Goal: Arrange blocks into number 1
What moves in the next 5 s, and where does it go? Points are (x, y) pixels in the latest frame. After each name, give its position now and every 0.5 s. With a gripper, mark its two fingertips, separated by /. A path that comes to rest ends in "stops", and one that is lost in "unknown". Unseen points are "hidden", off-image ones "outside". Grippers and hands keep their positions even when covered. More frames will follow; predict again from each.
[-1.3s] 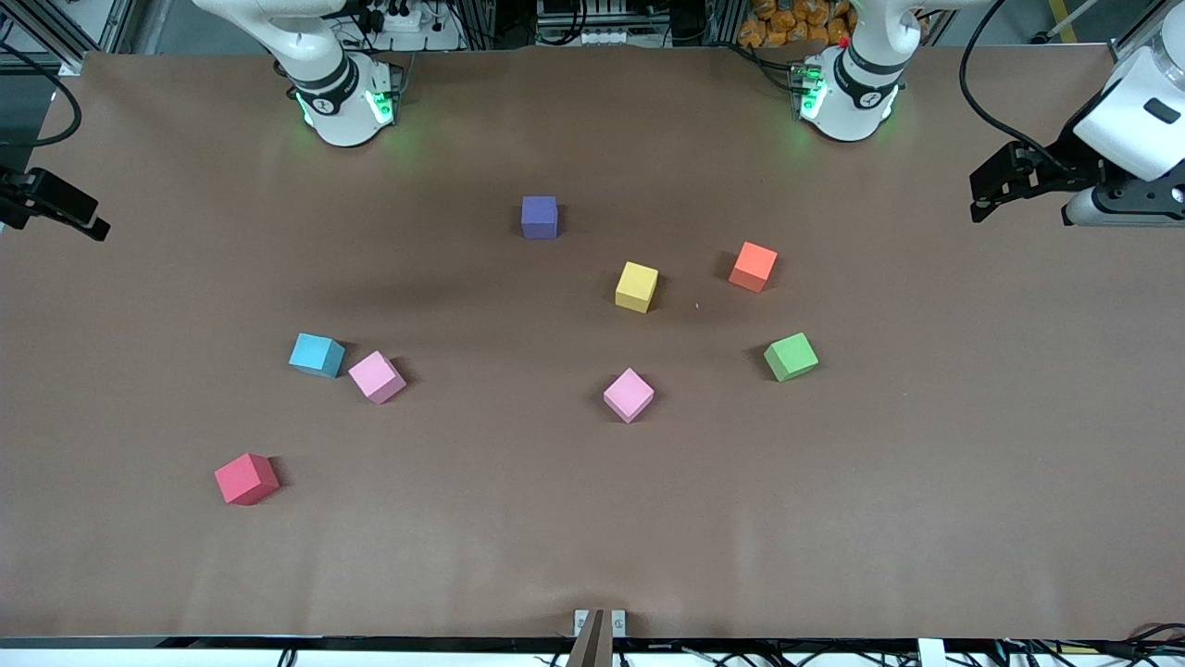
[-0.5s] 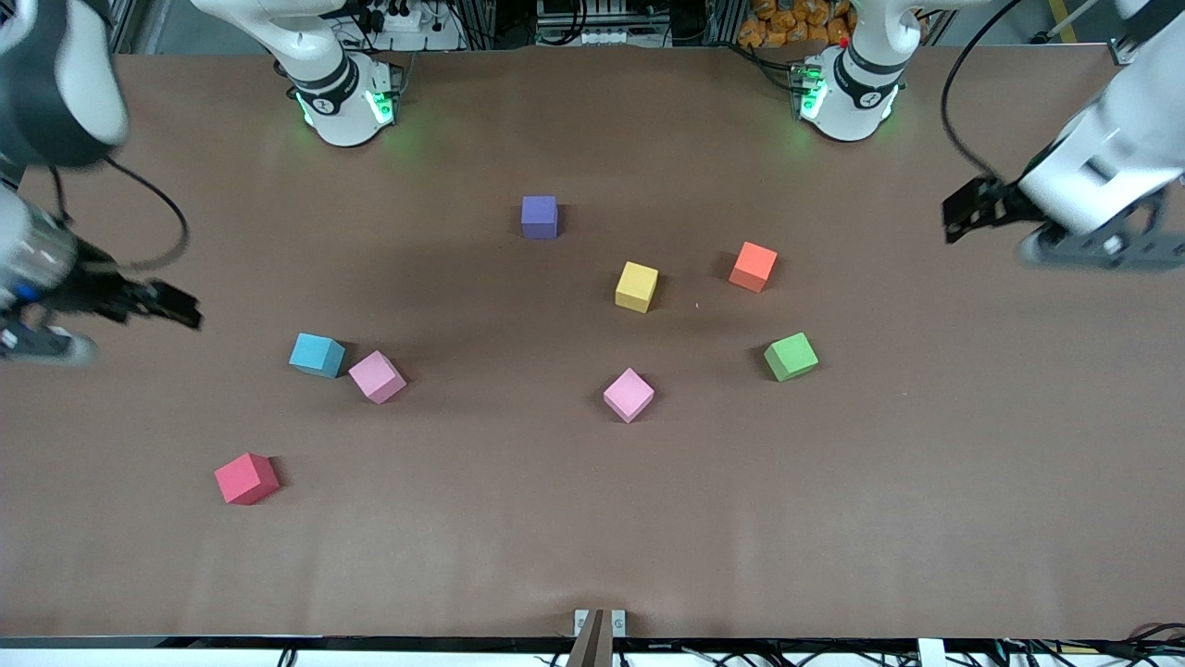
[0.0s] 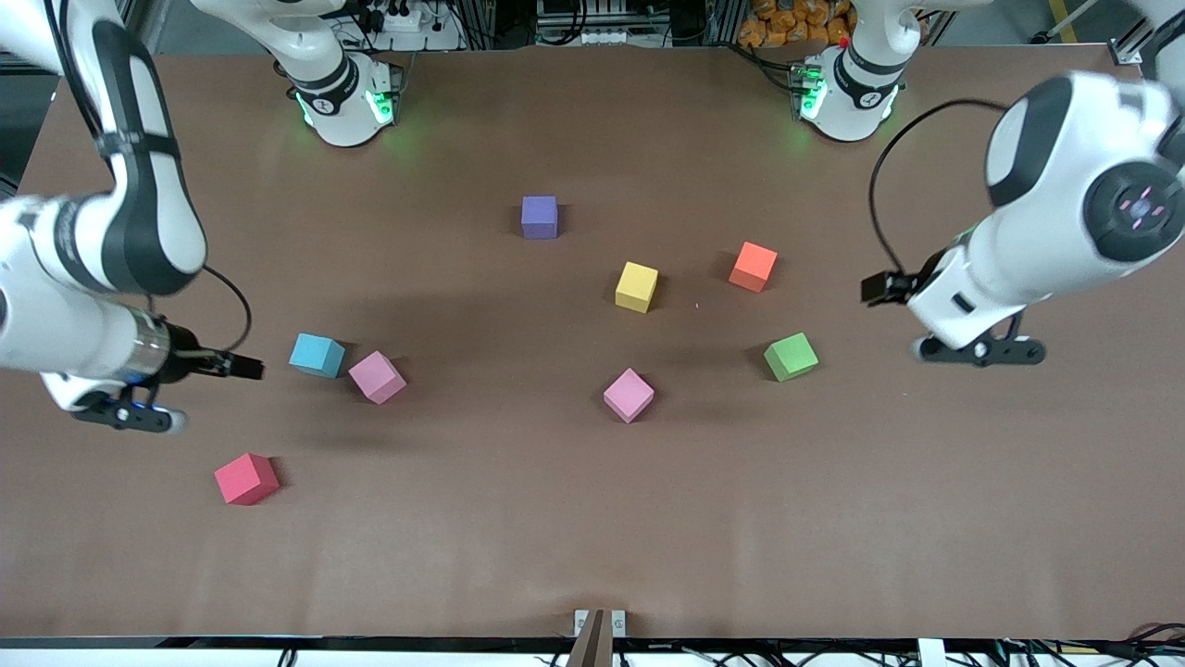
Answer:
light blue cube: (317, 356) (317, 356) (317, 356) (317, 356) (317, 357) (310, 364) (316, 367) (319, 366) (351, 358) (411, 333) (476, 292)
robot's left gripper: (870, 303)/(938, 304) (810, 321)/(870, 317) (716, 293)/(771, 283) (596, 256)/(643, 240) (547, 212)/(592, 196) (539, 213)/(584, 199) (523, 221)/(568, 211) (562, 275)/(599, 245) (621, 295)/(638, 253) (628, 297)/(643, 256) (633, 306)/(649, 267)
robot's right gripper: (208, 364)/(262, 373) (252, 367)/(296, 381) (274, 361)/(318, 374) (285, 354)/(328, 366) (296, 348)/(335, 358) (300, 354)/(327, 361) (298, 360)/(329, 366) (306, 357)/(336, 364) (332, 352)/(363, 359) (390, 331)/(422, 334) (462, 275)/(493, 275)

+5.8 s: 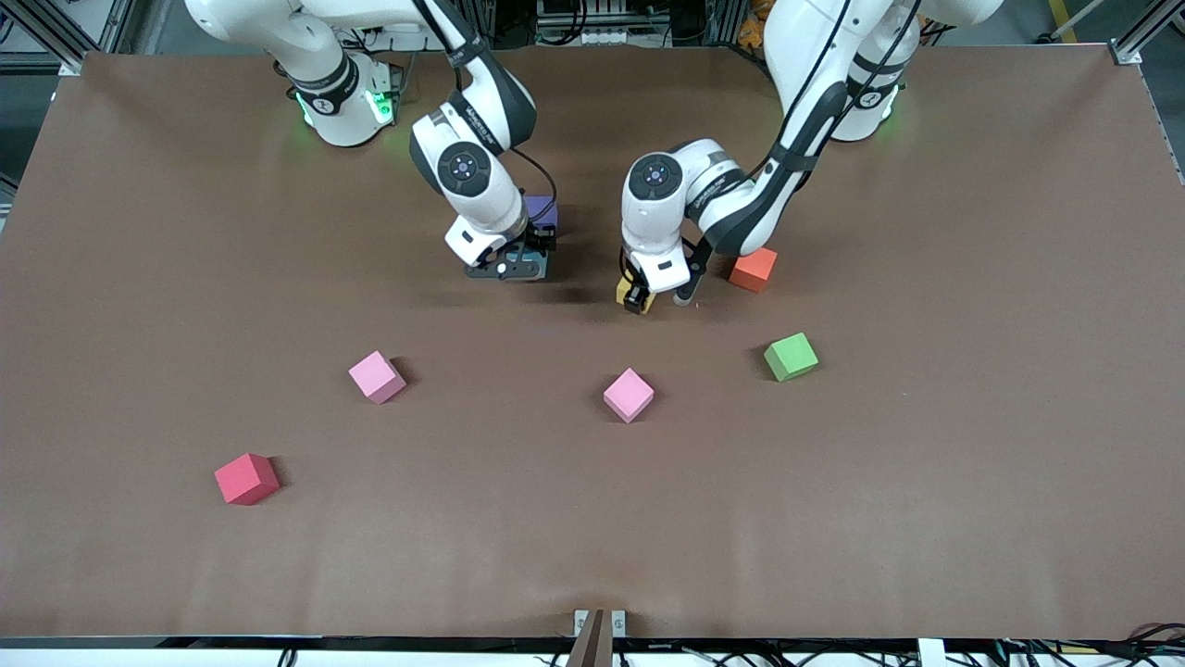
yellow cube: (637, 287) (642, 255) (639, 242) (634, 236) (606, 198) (577, 142) (554, 146) (549, 165) (547, 173) (544, 181) (544, 184)
robot's left gripper: (637, 308)/(650, 282) (637, 270)/(654, 247) (631, 258)/(650, 236) (628, 252)/(648, 231) (601, 212)/(625, 195) (559, 131)/(587, 125) (535, 157)/(565, 157) (531, 170)/(561, 172) (531, 182)/(560, 184) (529, 188)/(557, 191) (528, 193)/(557, 195)
robot's right gripper: (513, 252)/(543, 252) (518, 246)/(547, 244) (520, 242)/(551, 240) (489, 256)/(535, 254) (403, 317)/(450, 308) (328, 399)/(377, 380) (336, 404)/(384, 383) (347, 397)/(392, 374) (350, 396)/(394, 372) (366, 387)/(409, 361) (356, 387)/(397, 363)

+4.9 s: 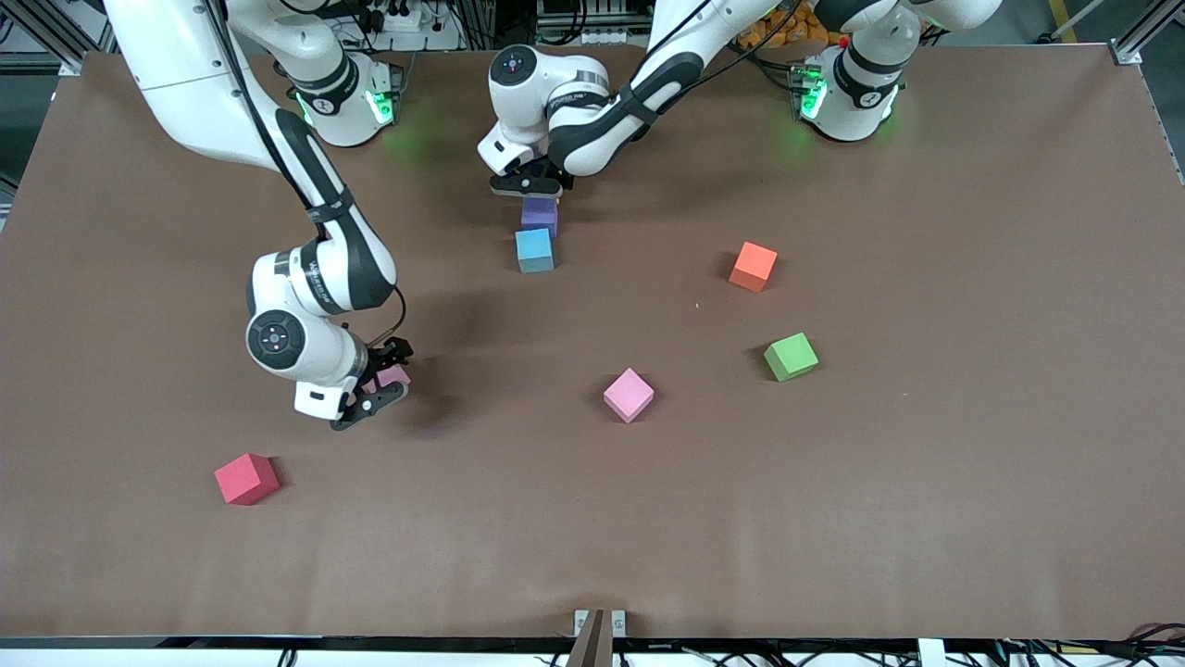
pink cube: (385, 380) (377, 384) (364, 385) (358, 384) (364, 379) (393, 368) (461, 343) (520, 315) (532, 297) (535, 290) (533, 283)
robot's left gripper: (527, 191)/(556, 193) (531, 199)/(559, 201) (527, 202)/(556, 203) (519, 203)/(562, 205) (517, 198)/(561, 197) (544, 231)/(592, 219) (642, 344)/(684, 313) (625, 387)/(660, 351) (620, 406)/(652, 370) (612, 411)/(644, 377) (612, 414)/(645, 380)
robot's right gripper: (360, 386)/(402, 361) (355, 388)/(385, 371) (345, 393)/(374, 379) (337, 387)/(367, 374) (343, 379)/(374, 369) (375, 367)/(406, 362) (447, 337)/(478, 335) (516, 306)/(546, 304) (516, 294)/(545, 292) (517, 287)/(546, 285) (511, 279)/(554, 278)

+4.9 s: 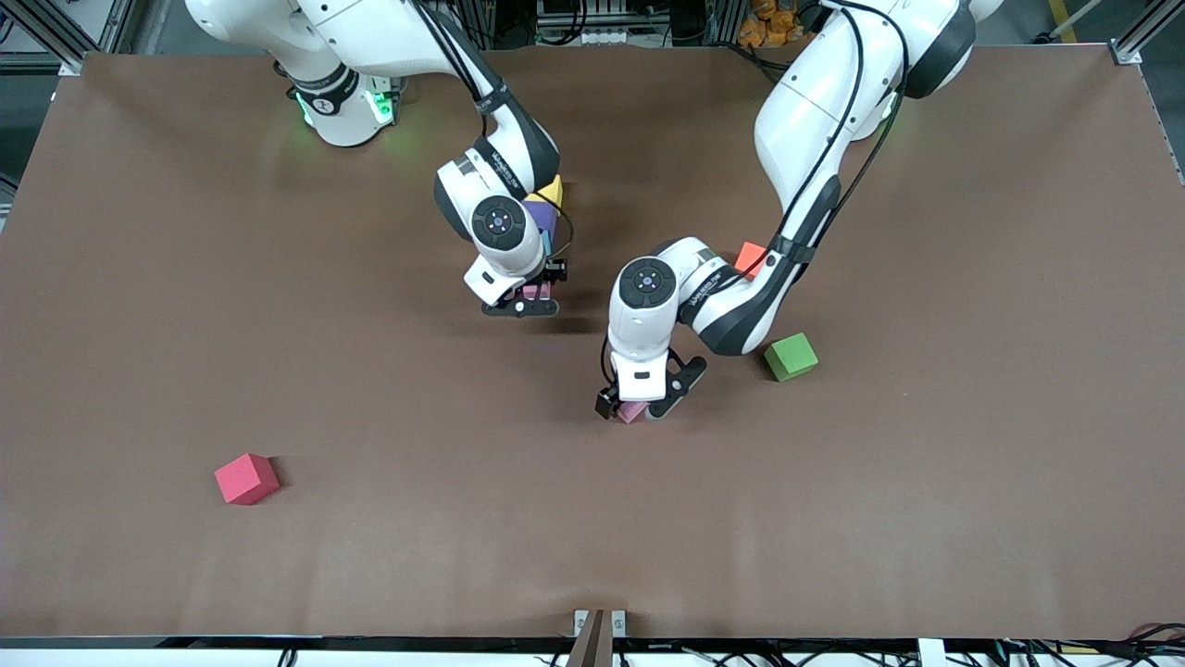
pink cube: (629, 395) (629, 395) (618, 386) (584, 355) (550, 324) (540, 318) (534, 316) stops
robot's left gripper: (612, 413)/(644, 380) (615, 413)/(644, 385) (608, 405)/(636, 387) (555, 355)/(585, 343) (525, 325)/(557, 319) (519, 323)/(551, 318) (513, 318)/(544, 314) (514, 318)/(545, 314) (514, 315)/(544, 312) (511, 313)/(545, 309) (499, 313)/(547, 307)
robot's right gripper: (514, 279)/(551, 279) (487, 283)/(536, 285) (399, 326)/(449, 315) (279, 360)/(335, 347) (142, 339)/(206, 342) (80, 310)/(147, 319) (77, 289)/(144, 297) stops

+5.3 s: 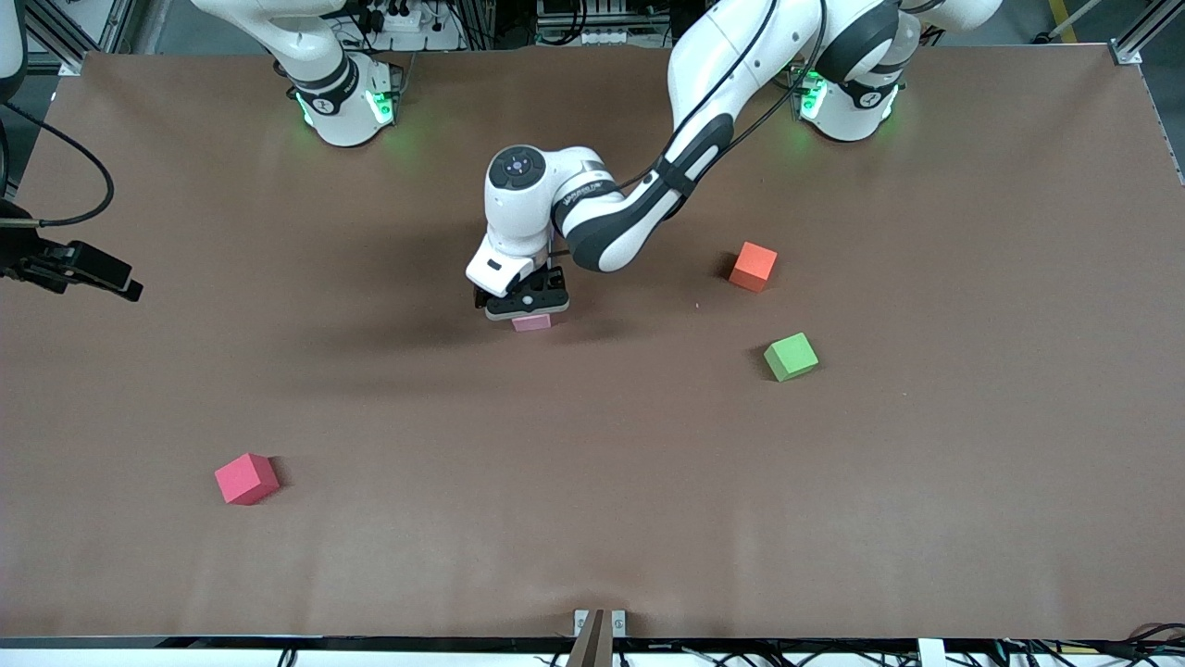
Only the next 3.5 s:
robot's left gripper: (493, 313)/(542, 306) (540, 349)/(592, 330) (682, 412)/(734, 380) (808, 409)/(861, 375) (856, 324)/(914, 301) (868, 263)/(929, 248) (897, 280)/(968, 278) (922, 250)/(1000, 253)
robot's right gripper: (69, 287)/(137, 294) (68, 286)/(136, 294) (54, 278)/(121, 289) (40, 264)/(108, 276) stops

